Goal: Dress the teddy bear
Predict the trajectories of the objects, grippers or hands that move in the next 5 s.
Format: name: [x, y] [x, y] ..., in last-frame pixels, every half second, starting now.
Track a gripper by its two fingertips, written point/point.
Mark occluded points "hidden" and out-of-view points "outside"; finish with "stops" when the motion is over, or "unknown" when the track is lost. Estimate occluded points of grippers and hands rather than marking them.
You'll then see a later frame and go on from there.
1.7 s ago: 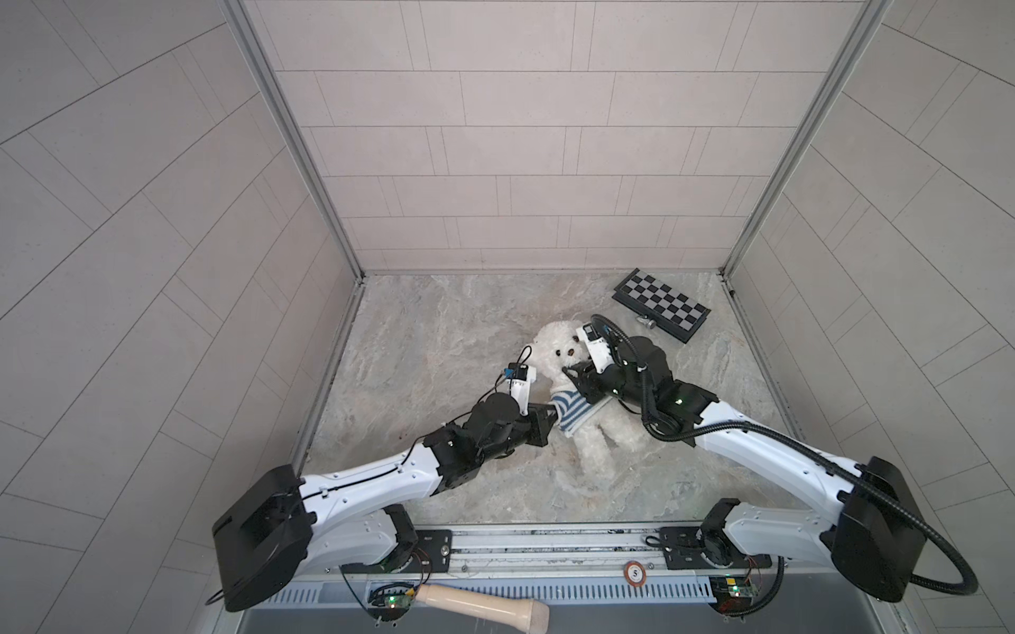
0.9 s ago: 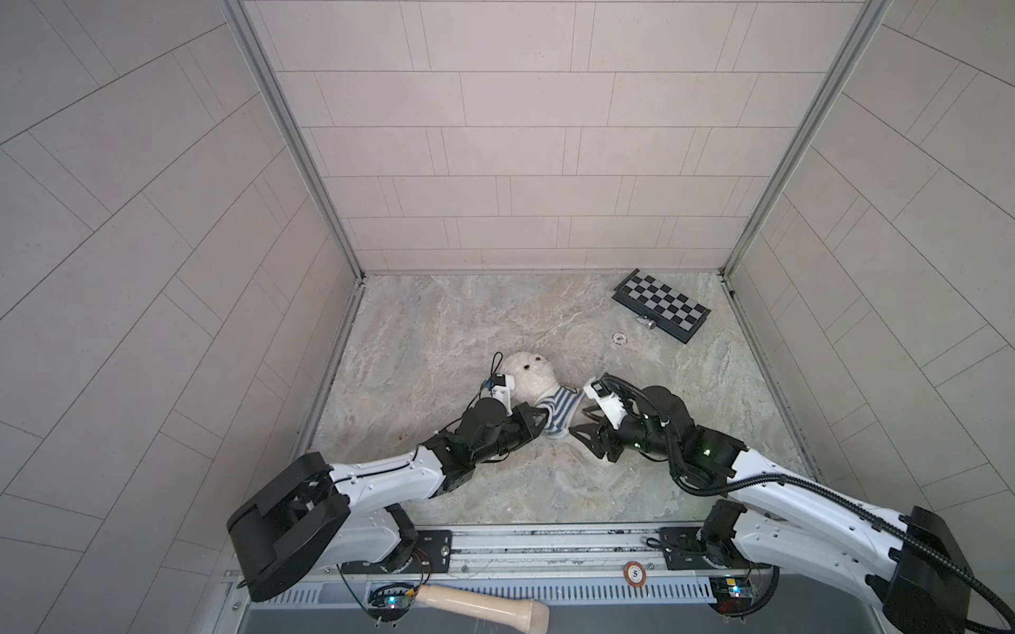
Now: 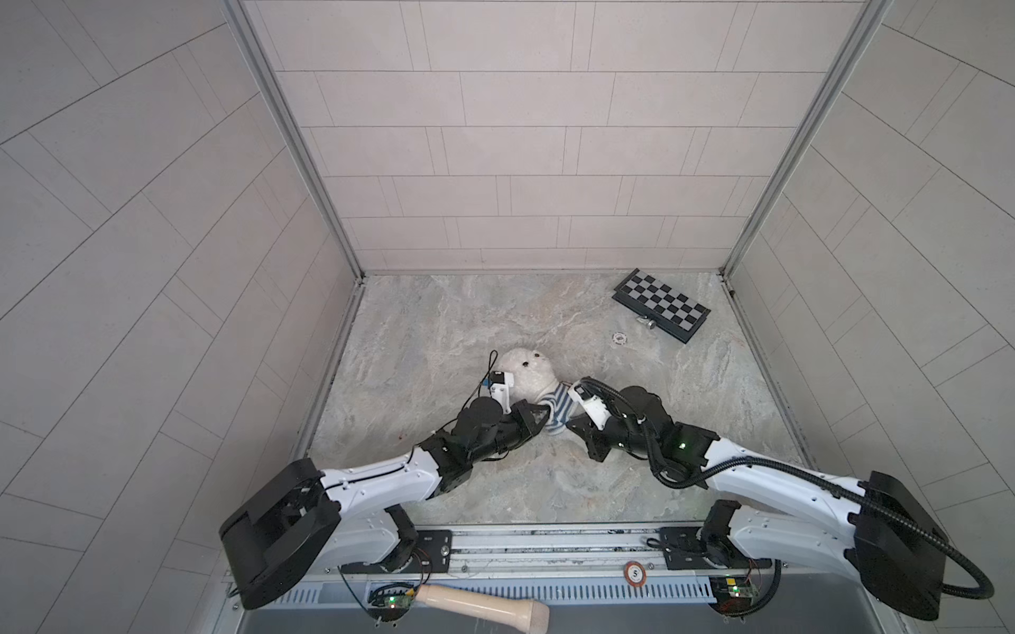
white teddy bear: [558, 407] [559, 409] [560, 410] [554, 417] [558, 418] [559, 419] [553, 429] [558, 432] [548, 428] [543, 425] [541, 423]
left gripper: [549, 409]/[549, 415] [553, 418]/[553, 424] [556, 428]/[556, 432] [544, 433]/[544, 437] [559, 439]/[559, 445] [564, 438]/[563, 446] [531, 415]/[531, 423] [555, 410]/[552, 418] [548, 414]/[546, 422] stops
right gripper: [571, 417]/[566, 425] [583, 414]/[578, 421] [593, 413]/[588, 419] [592, 422]/[583, 431] [593, 410]/[587, 419] [591, 407]/[587, 417] [585, 438]/[577, 447] [612, 417]/[600, 424] [595, 428]/[585, 435] [588, 410]/[581, 417] [588, 372]/[584, 380]

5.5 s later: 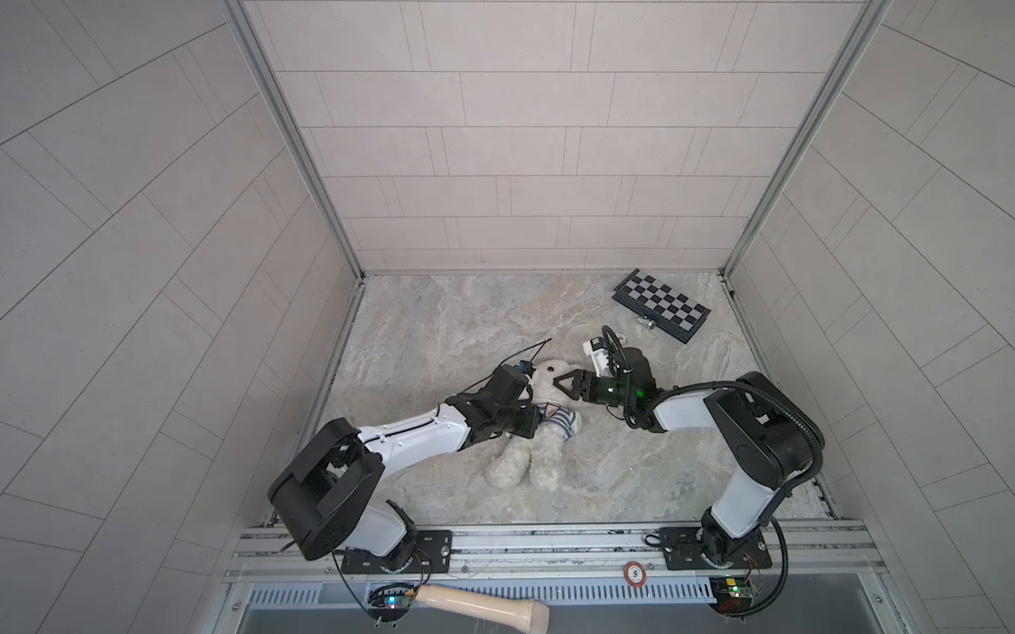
white teddy bear: [541, 423] [543, 418] [552, 417] [562, 418] [565, 418] [566, 417] stops
left gripper: [542, 412]/[539, 422] [541, 407]/[538, 416] [547, 418]/[546, 426] [558, 430]/[557, 438] [564, 426]/[562, 434] [554, 425]/[552, 432] [533, 424]/[531, 430] [520, 421]/[519, 427] [522, 418]/[521, 424] [523, 414]/[522, 420] [527, 412]/[527, 418]
right gripper: [558, 376]/[553, 382] [558, 371]/[554, 377] [568, 375]/[566, 390] [581, 383]/[581, 407] [585, 384]/[584, 409] [590, 385]/[589, 410] [596, 387]/[599, 411] [596, 390]/[604, 409] [597, 393]/[605, 410] [598, 395]/[606, 411] [606, 399]/[608, 412]

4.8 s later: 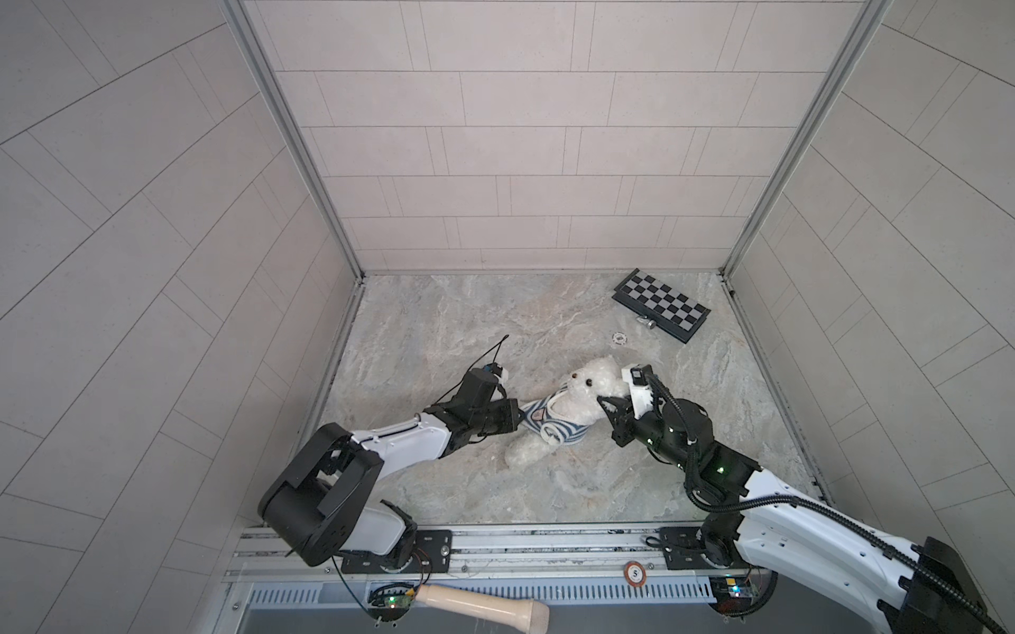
white teddy bear: [568, 411] [569, 410] [572, 410] [579, 410] [580, 409] [580, 408] [580, 405] [580, 399] stops
blue and white striped sweater: [552, 422] [557, 420] [563, 418] [569, 417] [571, 418] [571, 416] [571, 414] [573, 409] stops
left gripper: [523, 412]/[523, 418] [532, 411]/[532, 418] [541, 412]/[541, 420] [548, 416]/[548, 424] [550, 417]/[550, 425] [550, 417]/[550, 425] [550, 417]/[550, 425] [553, 415]/[553, 423] [559, 415]/[559, 423] stops
right gripper: [598, 396]/[606, 412] [618, 402]/[611, 412] [613, 409]/[600, 417] [580, 416]/[571, 426] [565, 417]/[559, 427] [563, 414]/[558, 424] [563, 411]/[558, 421] [566, 406]/[561, 416] [572, 402]/[569, 412] [579, 401]/[575, 410] [585, 400]/[582, 409]

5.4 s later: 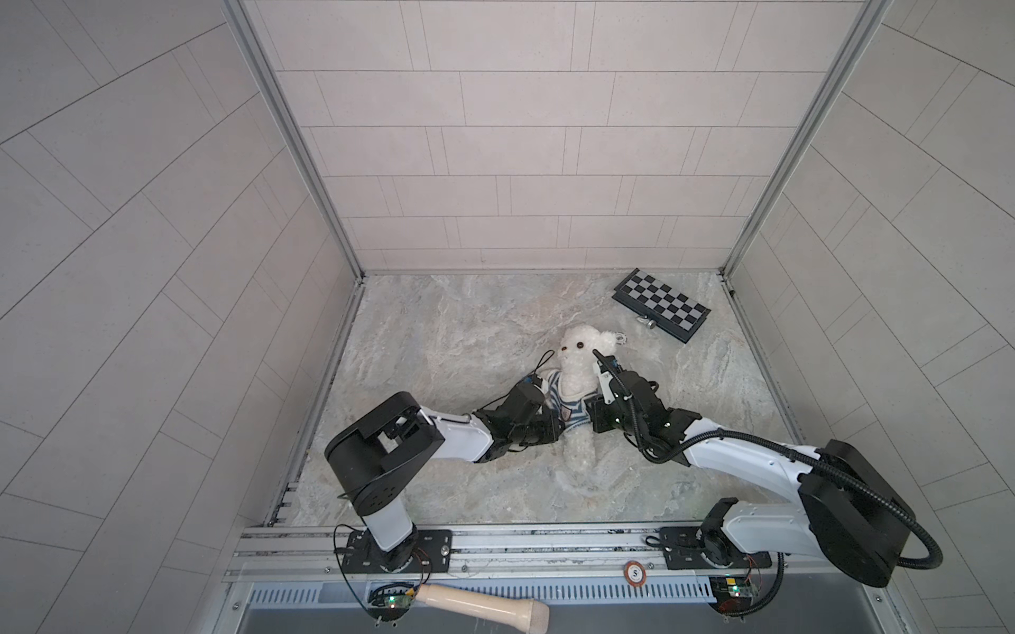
white teddy bear: [579, 393] [580, 396] [584, 412] [584, 419] [578, 423] [580, 409] [552, 399] [539, 395] [545, 400] [552, 406] [552, 406]
blue and white striped sweater: [574, 404] [573, 407] [576, 423] [578, 430] [576, 431] [578, 414] [550, 402] [537, 397] [546, 402] [555, 407] [555, 404]
left gripper: [565, 418]/[563, 426] [564, 419]/[562, 427] [561, 422]/[559, 429] [559, 421]/[557, 428] [554, 419]/[552, 426] [536, 415]/[531, 425] [519, 413]/[514, 424] [520, 412]/[516, 423] [548, 410]/[544, 421] [576, 409]/[573, 420] [562, 387]/[558, 398]
right gripper: [590, 399]/[587, 407] [593, 402]/[589, 410] [597, 422]/[592, 430] [601, 428]/[595, 436] [591, 422]/[586, 428] [592, 398]/[587, 403] [571, 390]/[567, 395] [564, 389]/[561, 394] [580, 398]/[575, 404] [595, 407]/[588, 414] [597, 415]/[590, 421]

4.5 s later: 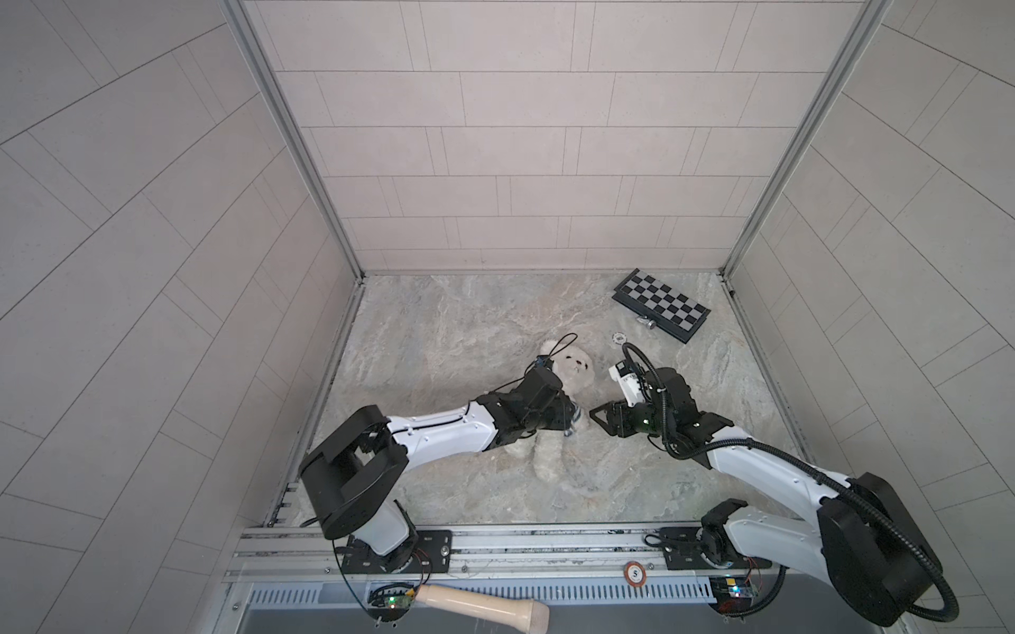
left gripper: [576, 409]/[573, 420] [562, 387]/[558, 398] [538, 384]/[536, 394] [535, 402]/[532, 411] [532, 410]/[529, 420] [522, 399]/[520, 409] [534, 390]/[531, 398] [533, 394]/[531, 402] [503, 371]/[505, 397] [449, 355]/[466, 384] [408, 360]/[447, 365]
right gripper: [595, 407]/[588, 414] [597, 415]/[590, 421] [591, 419]/[585, 425] [585, 409]/[578, 416] [583, 403]/[577, 410] [589, 389]/[582, 395] [568, 386]/[563, 393] [570, 404]/[566, 411] [592, 388]/[598, 412] [631, 372]/[635, 404] [651, 366]/[650, 394]

